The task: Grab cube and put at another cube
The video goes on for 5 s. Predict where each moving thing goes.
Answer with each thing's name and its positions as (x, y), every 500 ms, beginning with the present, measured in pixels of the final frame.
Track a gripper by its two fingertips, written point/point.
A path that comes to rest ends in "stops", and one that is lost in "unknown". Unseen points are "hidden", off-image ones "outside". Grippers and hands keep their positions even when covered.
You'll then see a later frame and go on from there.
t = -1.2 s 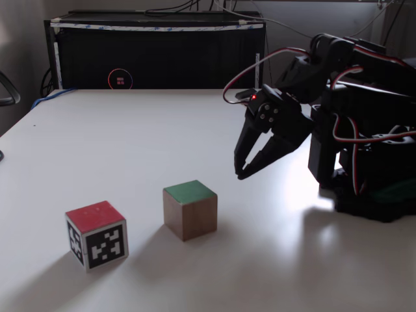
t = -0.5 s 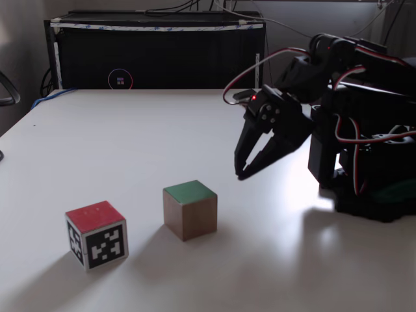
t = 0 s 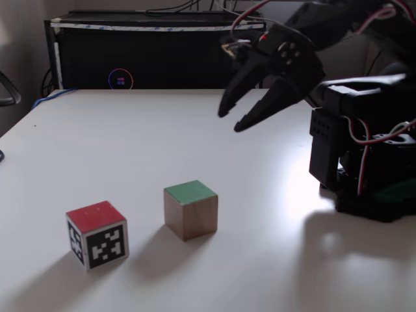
wooden cube with green top: (190, 210) (190, 210) (190, 210) (190, 210) (190, 210) (183, 195) (175, 176) (163, 163) (137, 169) (112, 176) (97, 183)
gripper: (234, 132)/(223, 122) (223, 149)/(179, 140) (220, 175)/(159, 181) (207, 194)/(144, 206) (207, 209)/(150, 224) (207, 217)/(174, 226) (208, 202)/(174, 209) (180, 170)/(141, 171) (147, 178)/(104, 177) (125, 190)/(82, 189) (119, 192)/(77, 191)

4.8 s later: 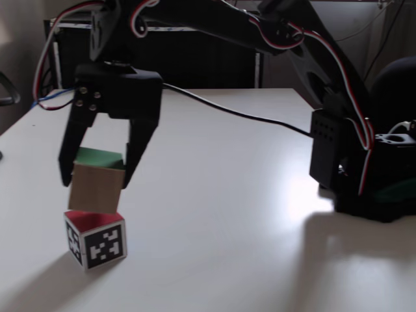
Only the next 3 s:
wooden cube with green top: (97, 180) (98, 187) (100, 194) stops
gripper: (118, 188)/(75, 187) (122, 198)/(79, 199) (125, 201)/(49, 203) (173, 120)/(81, 103) (221, 89)/(170, 40) (238, 174)/(232, 170) (239, 174)/(239, 174)

